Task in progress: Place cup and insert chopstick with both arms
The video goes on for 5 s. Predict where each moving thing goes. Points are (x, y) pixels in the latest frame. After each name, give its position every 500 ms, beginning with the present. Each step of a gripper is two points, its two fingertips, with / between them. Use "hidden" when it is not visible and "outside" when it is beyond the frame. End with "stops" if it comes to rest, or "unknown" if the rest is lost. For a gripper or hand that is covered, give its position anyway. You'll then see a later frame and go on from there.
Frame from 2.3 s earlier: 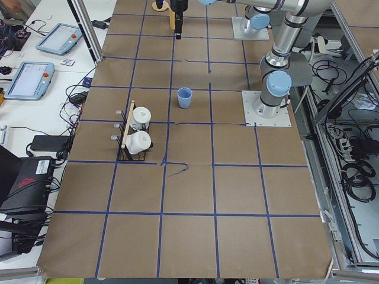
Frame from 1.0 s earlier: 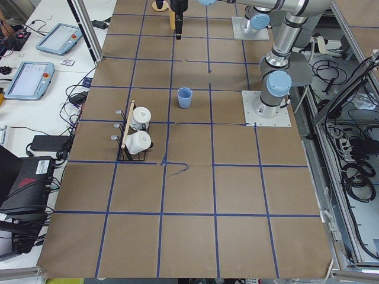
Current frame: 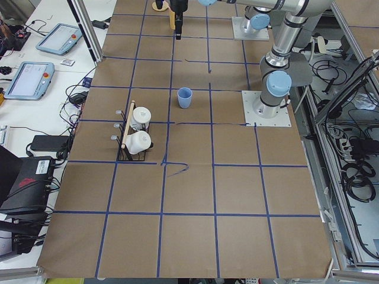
light blue cup: (185, 98) (185, 98) (185, 98) (185, 98) (185, 98) (182, 93) (174, 84) (167, 72) (161, 59) (157, 52) (157, 52)
robot's left gripper: (179, 41)/(179, 29) (177, 51)/(177, 39) (178, 79)/(178, 68) (186, 92)/(184, 81) (187, 92)/(186, 87) (183, 89)/(183, 89) (172, 76)/(172, 75) (162, 57)/(162, 56) (157, 47)/(157, 46) (159, 45)/(159, 44) (158, 45)/(157, 38)

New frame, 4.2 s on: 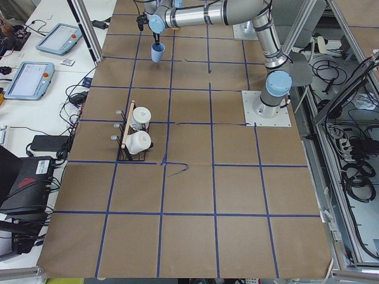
robot's left gripper: (158, 45)/(158, 45) (159, 46)/(159, 43) (158, 40)/(157, 30) (173, 35)/(174, 24) (183, 41)/(185, 30) (178, 45)/(180, 33) stops
robot's right gripper: outside outside outside outside (163, 4)/outside (167, 6)/outside (167, 6)/(167, 2) (166, 4)/(166, 3) outside outside outside

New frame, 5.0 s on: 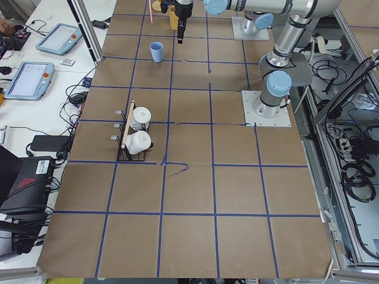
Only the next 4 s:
pink chopstick: (150, 10) (152, 19) (154, 28) (156, 36) (153, 39) (150, 42) stops
robot's right gripper: outside (147, 8)/(147, 8) (150, 19)/(150, 18) (154, 27)/(154, 26) (153, 31)/(152, 28) (145, 15)/(146, 8) outside outside outside

